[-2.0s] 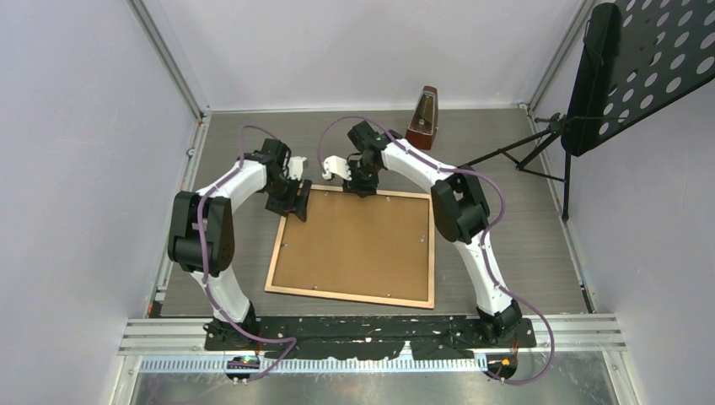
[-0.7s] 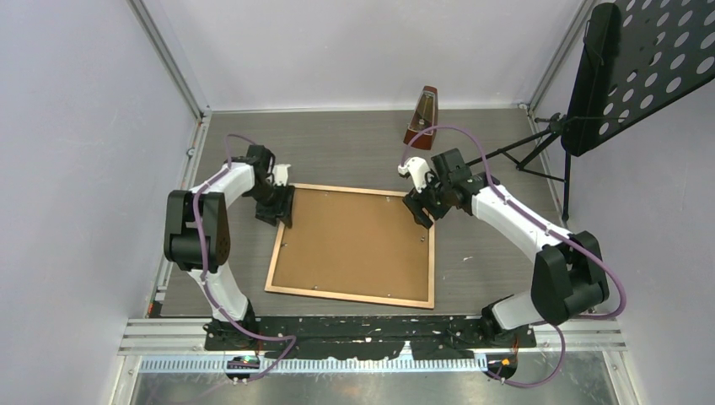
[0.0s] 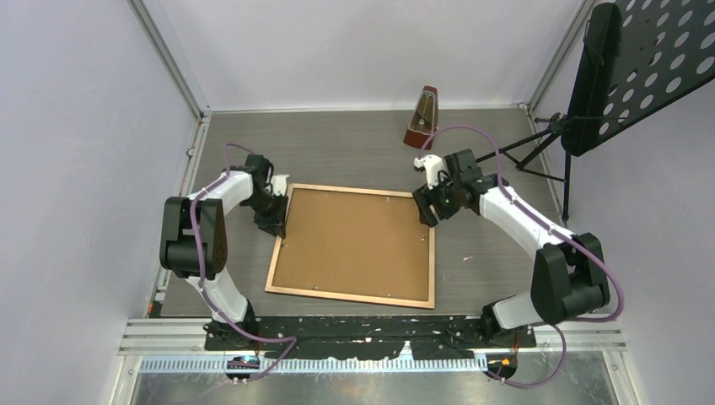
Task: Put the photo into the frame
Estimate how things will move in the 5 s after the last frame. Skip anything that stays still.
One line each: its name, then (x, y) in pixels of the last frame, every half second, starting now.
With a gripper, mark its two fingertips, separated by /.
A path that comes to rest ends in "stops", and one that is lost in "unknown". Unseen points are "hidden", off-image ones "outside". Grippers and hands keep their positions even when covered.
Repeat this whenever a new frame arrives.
robot's left gripper: (280, 236)/(285, 236) (282, 236)/(285, 236) (282, 236)/(285, 236) (282, 236)/(285, 236) (282, 236)/(285, 236) (282, 236)/(285, 236) (282, 236)/(284, 236) (282, 236)/(285, 236) (282, 235)/(285, 235) (282, 236)/(286, 236) (274, 225)/(298, 227)
robot's right gripper: (422, 221)/(438, 209) (423, 230)/(440, 221) (421, 235)/(438, 227) (421, 236)/(436, 228) (421, 237)/(436, 228) (422, 239)/(436, 229) (426, 241)/(436, 232) (425, 243)/(436, 233) (427, 234)/(440, 226) (429, 229)/(436, 226) (425, 200)/(430, 199)

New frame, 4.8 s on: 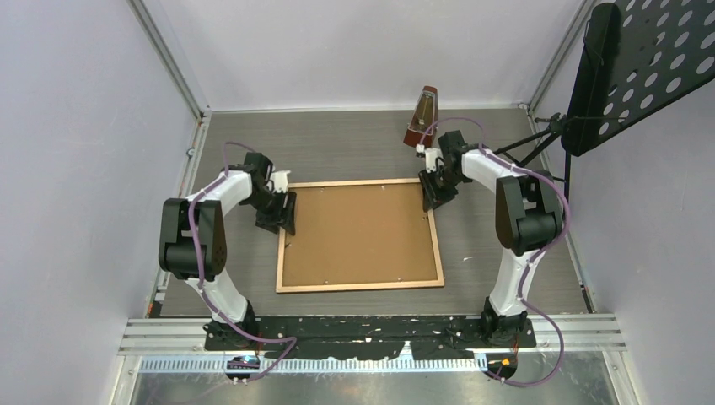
picture frame with beach photo: (359, 235) (359, 232) (360, 229) (361, 226) stops
robot's left gripper: (278, 232)/(294, 232) (284, 212)/(309, 226) (334, 241)/(345, 270) (350, 262)/(354, 288) (353, 266)/(356, 287) (355, 272)/(357, 287) (356, 275)/(357, 285) (357, 280)/(357, 281) (357, 278)/(357, 280) (357, 277)/(357, 278) (360, 270)/(360, 271)
robot's right gripper: (425, 210)/(432, 208) (421, 194)/(435, 190) (428, 198)/(445, 189) (441, 212)/(458, 201) (444, 211)/(460, 201) (444, 211)/(461, 202) (445, 211)/(461, 202) (443, 214)/(458, 204) (442, 244)/(454, 223) (435, 274)/(439, 245) (431, 275)/(433, 246)

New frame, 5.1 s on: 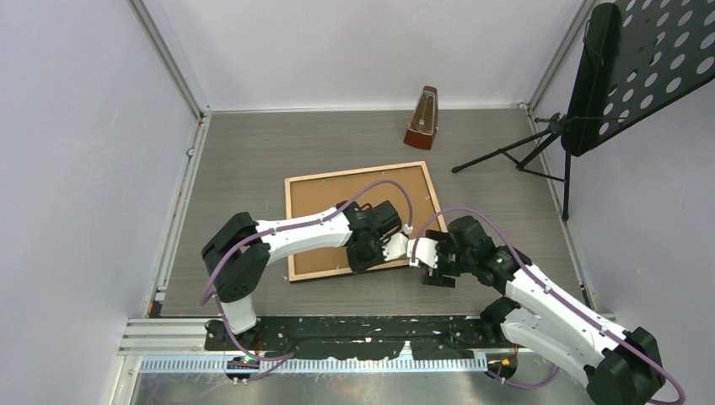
picture frame with beach photo: (363, 220) (364, 218) (365, 216) (367, 216) (368, 216) (368, 216) (368, 216) (368, 216) (368, 216) (367, 211) (354, 202)
robot's left gripper: (360, 270)/(360, 271) (359, 267)/(360, 268) (362, 262)/(362, 263) (364, 262)/(364, 263) (366, 261)/(366, 262) (366, 262)/(367, 262) (367, 262)/(367, 263) (366, 262)/(367, 263) (366, 249)/(371, 269) (353, 206)/(365, 238) (318, 159)/(336, 196)
robot's right gripper: (431, 275)/(433, 246) (433, 272)/(436, 244) (430, 272)/(431, 244) (432, 267)/(434, 241) (431, 258)/(433, 236) (429, 258)/(431, 237) (428, 256)/(430, 236) (427, 249)/(428, 238) (429, 248)/(430, 238) (424, 240)/(425, 230) (410, 223)/(412, 212)

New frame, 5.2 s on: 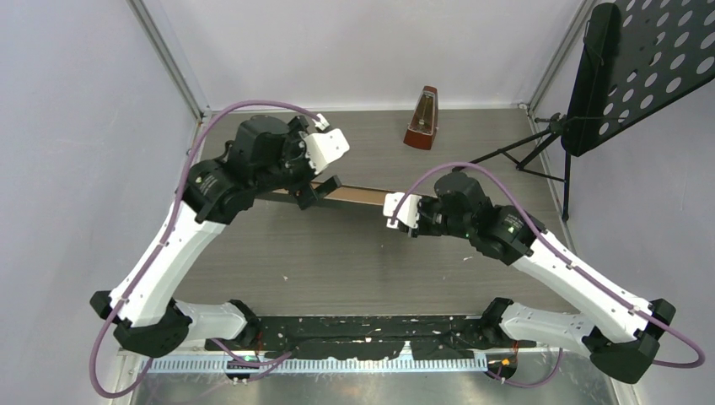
picture frame with beach photo: (349, 198) (353, 192) (361, 187) (367, 184) (360, 190) (353, 197) (348, 203) (352, 207) (357, 211) (359, 215) (359, 217)
robot's left gripper: (306, 147)/(327, 185) (297, 144)/(320, 182) (295, 145)/(321, 182) (293, 145)/(320, 180) (293, 149)/(321, 182) (296, 156)/(322, 188) (297, 164)/(322, 195) (298, 166)/(323, 196) (299, 170)/(324, 200) (299, 170)/(324, 200) (295, 180)/(320, 207)
robot's right gripper: (407, 217)/(409, 206) (407, 205)/(409, 195) (404, 194)/(408, 185) (408, 173)/(414, 168) (407, 172)/(413, 169) (399, 190)/(403, 190) (398, 194)/(401, 195) (405, 201)/(407, 203) (412, 207)/(417, 210) (411, 208)/(420, 212) (418, 211)/(433, 214)

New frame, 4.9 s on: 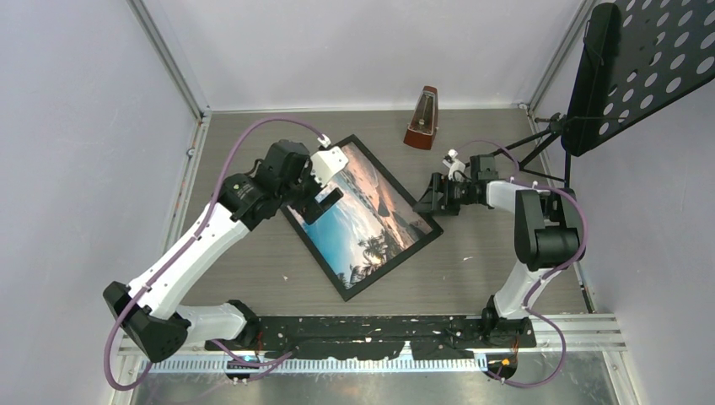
picture frame with beach photo: (359, 217) (359, 217) (358, 217) (353, 216) (333, 216) stops
robot's left gripper: (298, 175)/(322, 205) (278, 210)/(307, 223) (286, 233)/(313, 236) (288, 224)/(315, 224) (285, 195)/(312, 196) (270, 181)/(298, 183) (265, 215)/(292, 233) (280, 232)/(293, 262) (289, 243)/(293, 277) (290, 243)/(292, 275) (290, 238)/(292, 271)
robot's right gripper: (415, 209)/(429, 212) (426, 218)/(446, 217) (423, 224)/(443, 219) (412, 242)/(428, 232) (380, 288)/(387, 272) (357, 261)/(364, 240) (381, 182)/(398, 166) (379, 170)/(397, 158) stops

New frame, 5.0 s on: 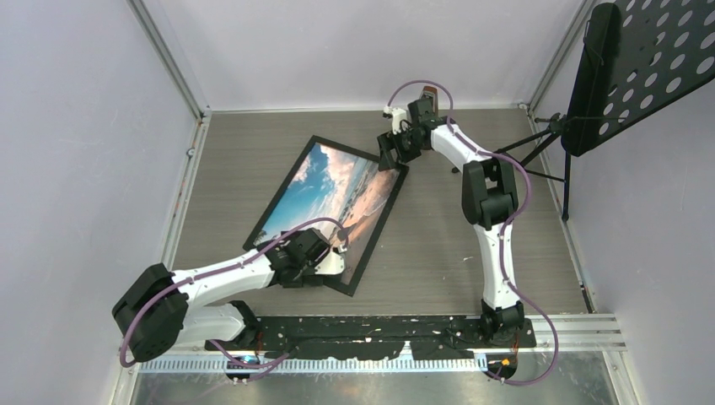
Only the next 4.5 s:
picture frame with beach photo: (330, 214) (332, 213) (341, 218) (355, 219) (368, 217) (378, 214) (378, 214) (378, 214) (375, 215) (371, 217)
robot's left gripper: (290, 238)/(292, 270) (283, 233)/(285, 265) (265, 230)/(275, 261) (266, 224)/(281, 252) (278, 213)/(297, 238) (271, 211)/(294, 231) (267, 212)/(293, 226) (270, 214)/(297, 226) (272, 219)/(299, 230) (266, 217)/(293, 229)
robot's right gripper: (379, 170)/(396, 162) (391, 180)/(407, 174) (409, 210)/(426, 203) (424, 232)/(442, 221) (420, 244)/(436, 230) (434, 221)/(453, 206) (448, 216)/(468, 204) (447, 224)/(464, 211) (446, 235)/(460, 221) (442, 249)/(452, 231)

